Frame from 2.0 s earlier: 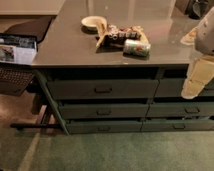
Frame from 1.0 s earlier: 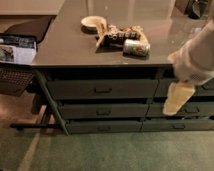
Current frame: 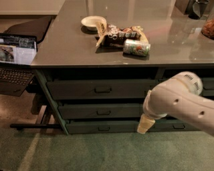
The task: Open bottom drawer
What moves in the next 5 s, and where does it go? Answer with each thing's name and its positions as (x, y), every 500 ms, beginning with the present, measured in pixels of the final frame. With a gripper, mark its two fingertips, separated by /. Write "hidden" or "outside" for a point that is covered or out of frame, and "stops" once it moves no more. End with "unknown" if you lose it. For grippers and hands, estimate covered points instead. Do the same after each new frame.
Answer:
robot gripper: (149, 91)/(141, 133) (146, 100)/(135, 138) (140, 106)/(127, 141) (133, 110)/(120, 142) (128, 113)/(116, 143) (130, 115)/(117, 144) (134, 120)/(120, 146) (137, 126)/(122, 149) (138, 132)/(121, 150) (138, 136)/(120, 149) (137, 135)/(120, 147)

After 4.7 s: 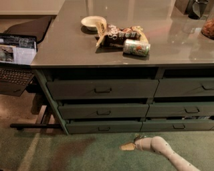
robot gripper: (138, 136)/(120, 148) (137, 134)/(120, 147) (134, 132)/(119, 147) (131, 130)/(117, 146) (128, 126)/(115, 144) (124, 123)/(111, 140) (120, 120)/(107, 136) (117, 119)/(104, 134) (116, 119)/(103, 133) (117, 119)/(103, 133) (118, 119)/(105, 134)

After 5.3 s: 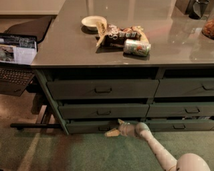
dark green drawer: (104, 126) (104, 126) (104, 126) (104, 127) (104, 128) (103, 130) (103, 130) (103, 130) (103, 131) stops
robot gripper: (118, 120)/(106, 135) (118, 120)/(106, 135) (119, 120)/(106, 135) (118, 121)/(106, 135) (117, 123)/(108, 133) (114, 127)/(108, 136) (118, 126)/(107, 139) (121, 126)/(109, 143) (121, 128)/(111, 143) (120, 130)/(113, 141) (119, 132)/(115, 139)

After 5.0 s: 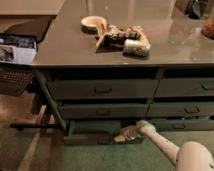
dark green drawer: (104, 132) (104, 133) (104, 134) (104, 134) (104, 133) (104, 133) (104, 133) (104, 135) (104, 136) (104, 139) (104, 140)
robot gripper: (119, 132)/(115, 139) (119, 134)/(115, 141) (118, 135)/(115, 142) (121, 132)/(114, 144) (123, 130)/(113, 145) (124, 130)/(114, 148) (126, 131)/(115, 151) (128, 134)/(117, 154) (129, 137)/(119, 154) (126, 145)/(121, 153) (125, 147)/(121, 156)

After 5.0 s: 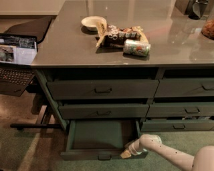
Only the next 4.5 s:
dark green drawer: (104, 140) (104, 141) (104, 142) (104, 144) (104, 145) (104, 147) (104, 148) (105, 150) stops
robot gripper: (125, 147)/(121, 156) (126, 148)/(122, 158) (131, 147)/(122, 164) (135, 149)/(123, 170) (134, 153)/(124, 169) (132, 158)/(126, 169) (131, 160)/(126, 170) (132, 162)/(128, 170) (134, 162)/(129, 170) (134, 162)/(129, 170)

